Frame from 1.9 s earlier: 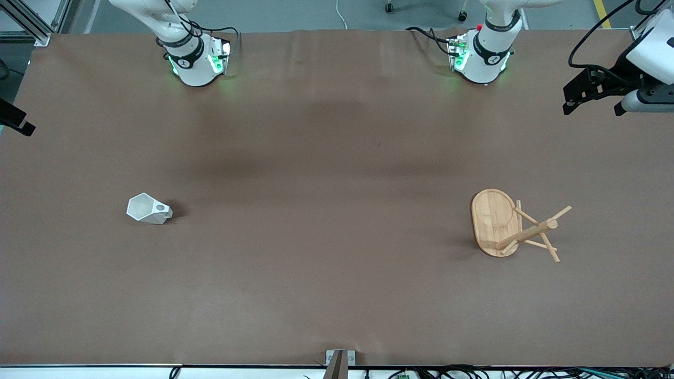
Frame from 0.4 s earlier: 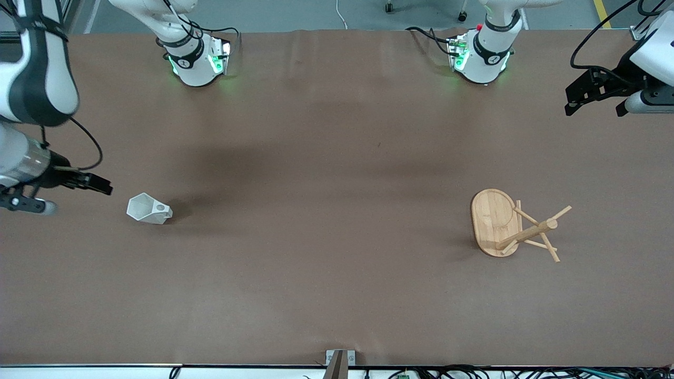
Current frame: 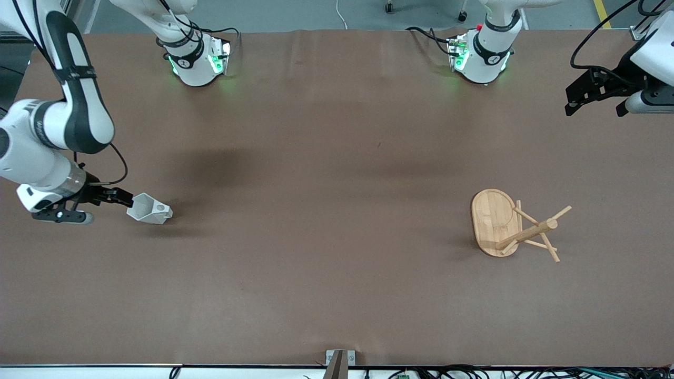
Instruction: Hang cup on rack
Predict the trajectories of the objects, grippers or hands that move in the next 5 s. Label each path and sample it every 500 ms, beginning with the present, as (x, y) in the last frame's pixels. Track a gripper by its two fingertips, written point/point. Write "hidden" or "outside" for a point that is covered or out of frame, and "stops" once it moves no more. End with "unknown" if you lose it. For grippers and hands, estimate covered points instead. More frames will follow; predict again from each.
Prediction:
white faceted cup: (148, 208) (148, 208) (148, 208) (148, 207) (171, 194) (202, 178) (257, 153) (296, 130) (309, 119) (313, 115) (313, 113)
left gripper: (134, 197)/(132, 205) (151, 201)/(149, 210) (153, 202)/(151, 210) (144, 200)/(142, 208) (160, 189)/(159, 196) (185, 173)/(185, 180) (237, 151)/(237, 158) (275, 132)/(276, 140) (288, 125)/(290, 133) (293, 121)/(295, 130) (294, 119)/(297, 128)
right gripper: (567, 107)/(569, 115) (567, 107)/(569, 115) (567, 107)/(569, 115) (567, 107)/(569, 115) (563, 108)/(565, 115) (558, 108)/(559, 116) (470, 101)/(500, 117) (371, 85)/(408, 112) (328, 74)/(358, 107) (316, 76)/(341, 109) (315, 88)/(336, 120)

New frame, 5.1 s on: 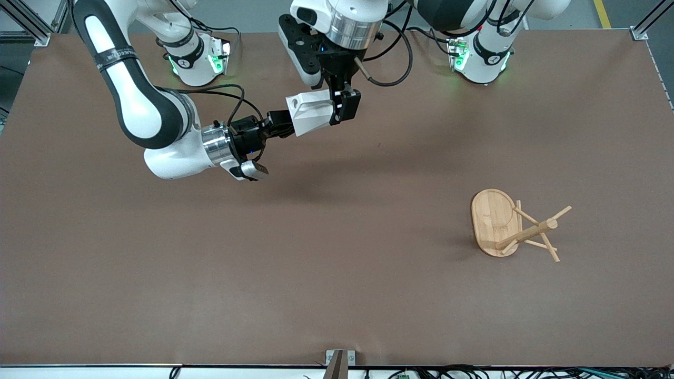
white faceted cup: (313, 113) (314, 115) (314, 118) (315, 120) (316, 122) (317, 123) (321, 127) (335, 139) (360, 157) (394, 174) (432, 187)
left gripper: (295, 119)/(297, 127) (296, 119)/(297, 128) (296, 120)/(298, 128) (297, 119)/(298, 128) (296, 115)/(299, 128) (297, 115)/(299, 130) (267, 135)/(268, 147) (202, 154)/(198, 163) (118, 158)/(116, 166) (61, 143)/(59, 151) (47, 122)/(44, 129)
right gripper: (315, 91)/(335, 122) (316, 96)/(335, 126) (317, 102)/(334, 129) (319, 107)/(334, 132) (321, 110)/(336, 133) (323, 112)/(337, 134) (325, 116)/(342, 137) (334, 127)/(357, 143) (353, 145)/(380, 153) (384, 163)/(413, 165) (421, 178)/(448, 177)

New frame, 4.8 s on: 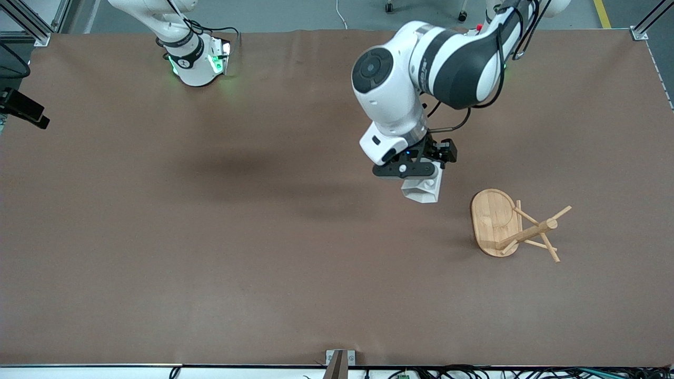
white faceted cup: (422, 183) (445, 194) (459, 200) hidden hidden hidden hidden hidden hidden hidden hidden
right gripper: (412, 174)/(439, 173) (436, 185)/(460, 182) (455, 193)/(478, 189) (465, 194)/(487, 190) (473, 197)/(495, 193) (490, 200)/(514, 197) (493, 200)/(517, 198) (495, 201)/(519, 198) (499, 200)/(524, 198) (501, 200)/(526, 198) (506, 203)/(530, 201)

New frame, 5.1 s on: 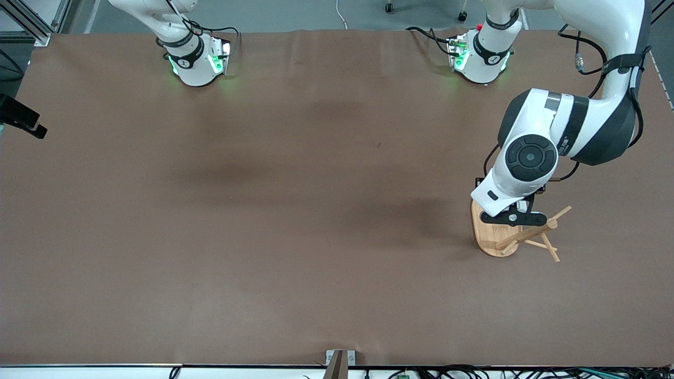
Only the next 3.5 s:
right gripper: (507, 203)/(531, 202) (507, 206)/(531, 205) (508, 209)/(532, 208) (504, 210)/(536, 209) (508, 205)/(539, 205) (513, 201)/(529, 207) (529, 170)/(537, 179) (551, 131)/(554, 141)

